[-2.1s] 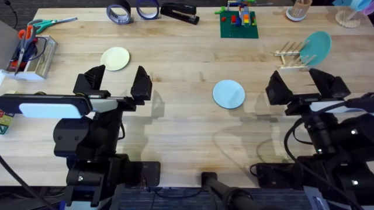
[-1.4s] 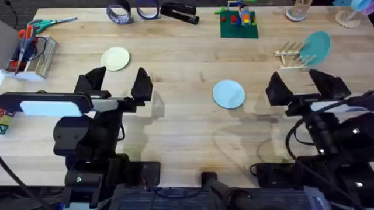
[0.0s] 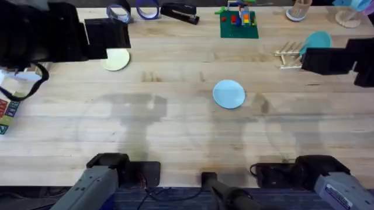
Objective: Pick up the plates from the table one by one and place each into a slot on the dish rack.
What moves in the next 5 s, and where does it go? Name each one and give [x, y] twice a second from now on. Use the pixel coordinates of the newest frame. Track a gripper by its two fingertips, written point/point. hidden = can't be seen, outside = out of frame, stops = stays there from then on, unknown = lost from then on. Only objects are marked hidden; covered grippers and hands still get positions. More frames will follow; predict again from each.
robot's left gripper: [71, 42]/[117, 38] [97, 42]/[97, 42] [138, 55]/[138, 55] [161, 66]/[161, 66] [193, 80]/[193, 80] [211, 86]/[211, 86] [218, 87]/[218, 87] stops

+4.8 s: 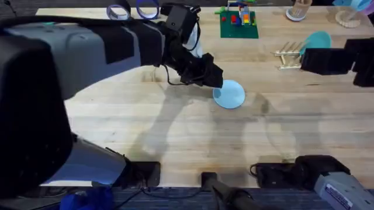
light blue plate: [228, 94] [228, 94] [228, 94] [230, 93] [235, 91] stops
robot's left gripper: [220, 84]/[220, 84] [219, 87]/[219, 87] [219, 88]/[219, 88] [217, 92]/[217, 92] [222, 93]/[222, 93] stops
robot's right gripper: [307, 58]/[350, 57] [307, 58]/[350, 57] [307, 58]/[350, 57] [307, 58]/[350, 57] [307, 58]/[350, 57] [298, 68]/[337, 67] [270, 72]/[299, 74] [252, 81]/[274, 85] [243, 84]/[264, 90] [235, 85]/[252, 92] [235, 84]/[250, 92]

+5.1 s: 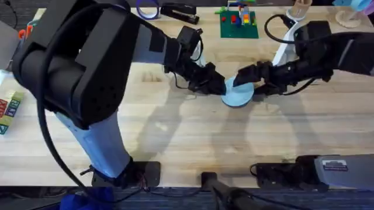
light blue plate: [237, 91] [237, 91] [236, 90] [236, 89] [255, 84] [294, 63] [321, 54] [335, 46] [349, 40] [348, 35] [344, 32]
robot's left gripper: [224, 92]/[224, 92] [224, 92]/[224, 92] [224, 92]/[224, 92] [221, 89]/[221, 89] [204, 80]/[204, 80] [179, 75]/[179, 75] [163, 62]/[163, 62] [141, 55]/[175, 62] stops
robot's right gripper: [235, 85]/[249, 92] [240, 88]/[245, 90] [241, 88]/[241, 88] [241, 87]/[241, 87] [259, 81]/[259, 81] [305, 59]/[305, 59] [328, 49]/[328, 49] [343, 39]/[343, 39] [358, 35]/[359, 35] [360, 31]/[360, 31] [349, 26]/[349, 26]

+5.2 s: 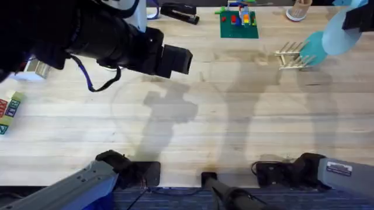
light blue plate: [343, 31] [340, 33] [337, 34] [333, 35] [329, 36] [324, 37] [320, 37] [316, 42] [312, 46] [309, 49] [309, 49]
robot's right gripper: [350, 26]/[350, 26] [347, 29]/[347, 29] [342, 30]/[342, 30] [339, 30]/[339, 30] [335, 30]/[336, 30] [333, 31]/[333, 31] [326, 33]/[326, 33] [323, 35]/[323, 34] [318, 39]/[318, 39] [316, 40]/[321, 40] [316, 38]/[323, 38]

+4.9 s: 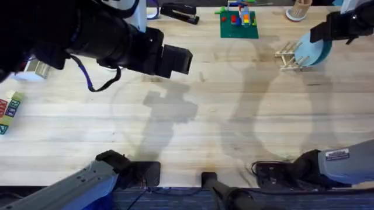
robot's left gripper: [140, 55]/[177, 63] [138, 59]/[175, 67] [138, 59]/[175, 67] [138, 59]/[175, 67] [139, 64]/[170, 71] [151, 67]/[152, 67] [132, 60]/[132, 60] [114, 54]/[114, 54] [109, 58]/[109, 58] [100, 53]/[100, 53] [102, 54]/[102, 54]
robot's right gripper: [315, 40]/[321, 40] [329, 21]/[342, 19] [305, 24]/[338, 16] [264, 29]/[299, 18] [253, 32]/[288, 21] [253, 32]/[288, 21] [250, 32]/[283, 21] stops

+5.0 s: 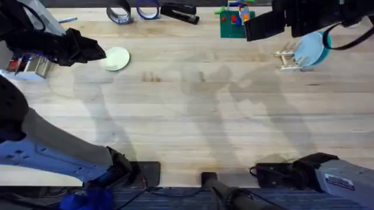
robot's left gripper: [102, 54]/[102, 54] [93, 49]/[93, 49] [96, 52]/[96, 52] [94, 53]/[94, 53] [100, 58]/[100, 58] [99, 58]/[99, 58] [104, 60]/[104, 60] stops
robot's right gripper: [249, 32]/[282, 21] [249, 32]/[282, 21] [245, 36]/[276, 26] [244, 30]/[276, 20] [244, 30]/[276, 20] [244, 30]/[276, 20] [244, 30]/[276, 20] [244, 29]/[276, 20] [215, 21]/[243, 17] [183, 22]/[207, 25] [149, 18]/[174, 23]

